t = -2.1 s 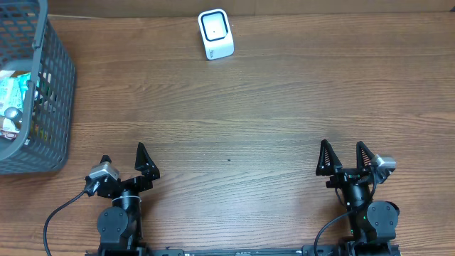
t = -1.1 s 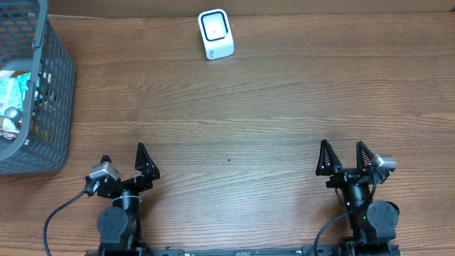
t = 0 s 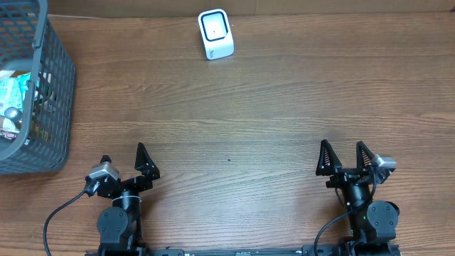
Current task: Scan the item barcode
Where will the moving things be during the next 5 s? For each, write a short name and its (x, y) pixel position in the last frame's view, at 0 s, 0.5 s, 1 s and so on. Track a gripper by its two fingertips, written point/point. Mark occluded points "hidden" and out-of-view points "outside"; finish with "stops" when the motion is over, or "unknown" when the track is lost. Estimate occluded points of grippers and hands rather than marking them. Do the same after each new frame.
robot's right gripper: (326, 142)/(358, 143) (326, 142)/(358, 143) (326, 142)/(358, 143) (326, 142)/(358, 143) (323, 144)/(354, 144) (340, 141)/(376, 144) (349, 110)/(390, 121) (334, 110)/(373, 121) (323, 114)/(359, 125) stops

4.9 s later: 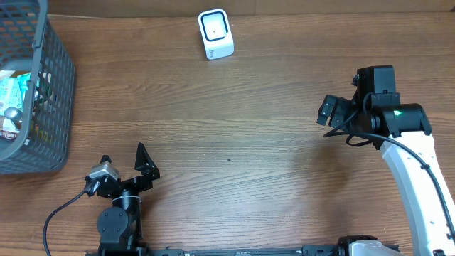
robot's left gripper: (109, 156)/(140, 144) (109, 156)/(140, 144) (109, 156)/(140, 144) (109, 156)/(140, 144) (109, 156)/(140, 144) (99, 150)/(138, 142) (59, 138)/(117, 135) (58, 68)/(116, 62) (20, 59)/(73, 40) outside outside

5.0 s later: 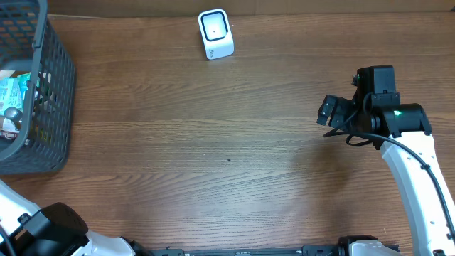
robot's left gripper: outside outside outside outside outside outside outside/(5, 88) outside/(15, 93) outside/(26, 101) (5, 129)/(36, 104) (16, 129)/(43, 107)

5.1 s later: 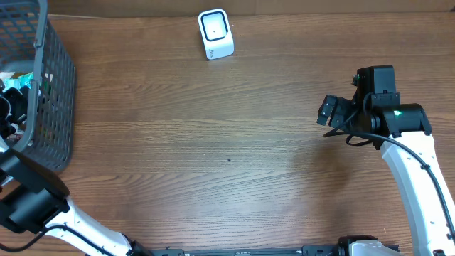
small yellow bottle with silver cap: (33, 126) (33, 126) (33, 126) (33, 125) (33, 126) (33, 126) hidden hidden (54, 48) (104, 81) (150, 100)
robot's left gripper: (17, 130)/(45, 107) (25, 128)/(46, 110) (24, 128)/(46, 110) (24, 125)/(46, 107) (27, 122)/(44, 108) (31, 119)/(40, 111) outside/(0, 90) outside (31, 51)/(48, 44) (89, 76)/(106, 72) (157, 96)/(173, 97)

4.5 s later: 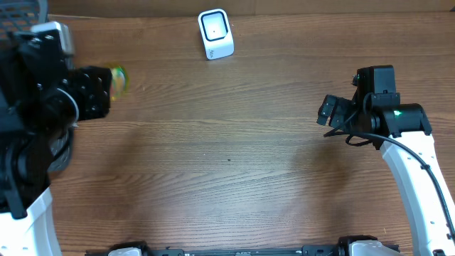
small yellow bottle with silver cap: (108, 83) (153, 101) (198, 119) (228, 127) (251, 134) (262, 137) (268, 143) (271, 143) hidden hidden hidden
robot's left gripper: (92, 78)/(109, 75) (161, 96)/(177, 97) (197, 104)/(211, 106) (223, 112)/(237, 112) (248, 123)/(261, 122) (259, 126)/(272, 125) (265, 134)/(278, 134) (270, 136)/(282, 136) stops

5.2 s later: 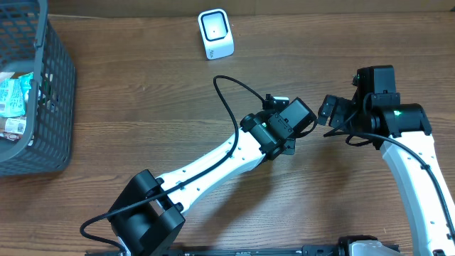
robot's left gripper: (269, 137)/(281, 137) (267, 136)/(284, 138) (264, 135)/(288, 139) (262, 142)/(277, 146) (267, 134)/(279, 135) (265, 133)/(279, 135) (256, 132)/(289, 134) (250, 72)/(292, 75) (116, 12)/(165, 4) outside/(35, 4) outside/(12, 44)

